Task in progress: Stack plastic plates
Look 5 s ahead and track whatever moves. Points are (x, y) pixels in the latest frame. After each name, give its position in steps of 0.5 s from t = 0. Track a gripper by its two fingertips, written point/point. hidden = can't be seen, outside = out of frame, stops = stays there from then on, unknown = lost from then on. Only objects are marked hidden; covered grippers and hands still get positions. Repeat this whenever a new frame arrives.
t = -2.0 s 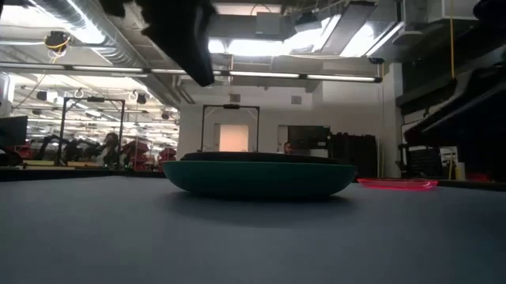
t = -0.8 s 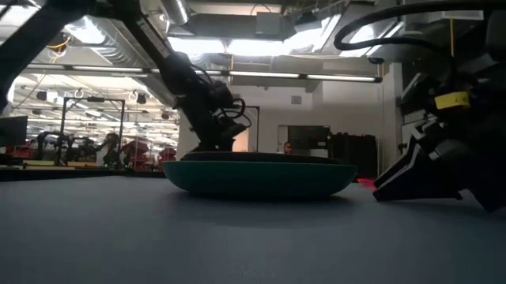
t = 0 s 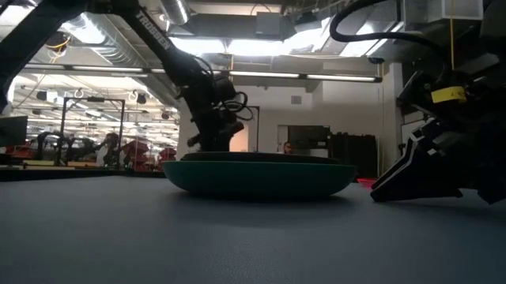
translucent teal plate: hidden hidden hidden hidden (244, 145) (251, 146) (258, 147) (263, 148) hidden hidden hidden
robot's left gripper: (224, 163)/(228, 163) (216, 173)/(219, 172) (218, 179)/(221, 179) (222, 179)/(223, 178) (229, 132)/(229, 132) (244, 90)/(244, 90) (256, 108)/(256, 108) (255, 133)/(255, 133) (252, 125)/(254, 122) (252, 84)/(253, 81) (239, 70)/(237, 65)
robot's right gripper: (369, 188)/(371, 183) (367, 186)/(369, 181) (366, 185)/(368, 181) (367, 187)/(369, 183) (384, 178)/(381, 175) (387, 166)/(385, 162) (386, 165)/(385, 161) (386, 165)/(384, 160) (388, 169)/(386, 164) (375, 143)/(377, 141) (375, 135)/(378, 129)

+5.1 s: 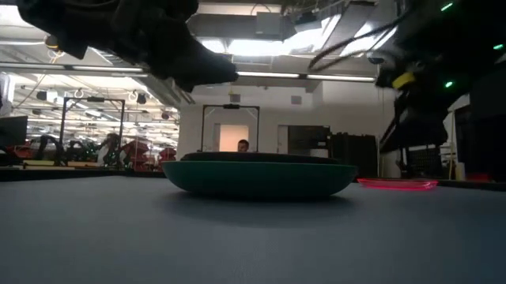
translucent pink plate: (398, 184) (398, 184) (397, 184) (396, 184) (386, 182) (351, 166) (318, 129) (295, 114) (276, 133) (257, 151) hidden
robot's left gripper: (237, 75)/(235, 70) (235, 84)/(233, 79) (235, 83)/(233, 79) (236, 82)/(233, 77) (236, 81)/(233, 77) (236, 82)/(234, 77) (236, 82)/(234, 76) (223, 32)/(218, 21) (210, 34)/(205, 23) (213, 38)/(209, 28) (212, 37)/(208, 27)
robot's right gripper: (379, 145)/(381, 138) (387, 174)/(389, 167) (388, 179)/(390, 173) (385, 181)/(387, 174) (385, 182)/(385, 181) (349, 152)/(349, 152) (336, 113)/(336, 113) (323, 95)/(323, 95) (293, 132)/(293, 132) (291, 147)/(291, 147) (291, 97)/(284, 89)

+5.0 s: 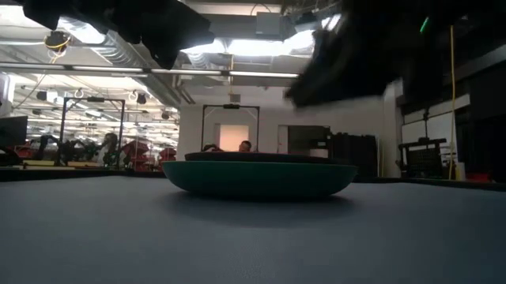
translucent teal plate: hidden hidden hidden hidden hidden hidden hidden hidden hidden (28, 79) (81, 92)
robot's left gripper: (212, 37)/(208, 27) (158, 20)/(146, 1) outside outside outside outside outside outside outside outside (10, 67)/(10, 67)
robot's right gripper: (291, 97)/(284, 89) outside outside outside outside outside outside outside outside outside outside/(332, 7)

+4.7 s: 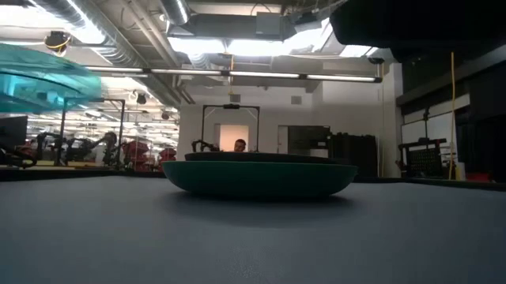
translucent teal plate: (28, 79) (129, 103) (230, 127) (267, 152) hidden hidden hidden hidden hidden hidden hidden
robot's left gripper: outside (93, 76)/(93, 76) (221, 114)/(221, 114) (239, 158)/(239, 158) (242, 154)/(238, 158) (214, 72)/(207, 71) (180, 76)/(174, 72) (171, 82)/(166, 78) (159, 75)/(155, 71) (142, 65)/(136, 59) (134, 68)/(129, 63)
robot's right gripper: outside outside outside/(374, 13) (434, 89)/(391, 101) (437, 85)/(392, 100) (451, 65)/(398, 87) (335, 107)/(325, 106) (346, 89)/(342, 93) (397, 67)/(396, 68) (418, 48)/(418, 48) (413, 68)/(413, 68)

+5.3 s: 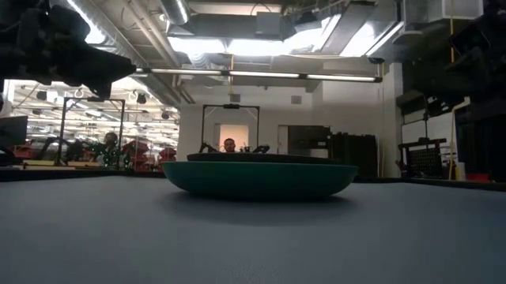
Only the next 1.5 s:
robot's right gripper: (414, 77)/(414, 77) (414, 76)/(414, 76) (409, 55)/(409, 55) (396, 66)/(396, 66)

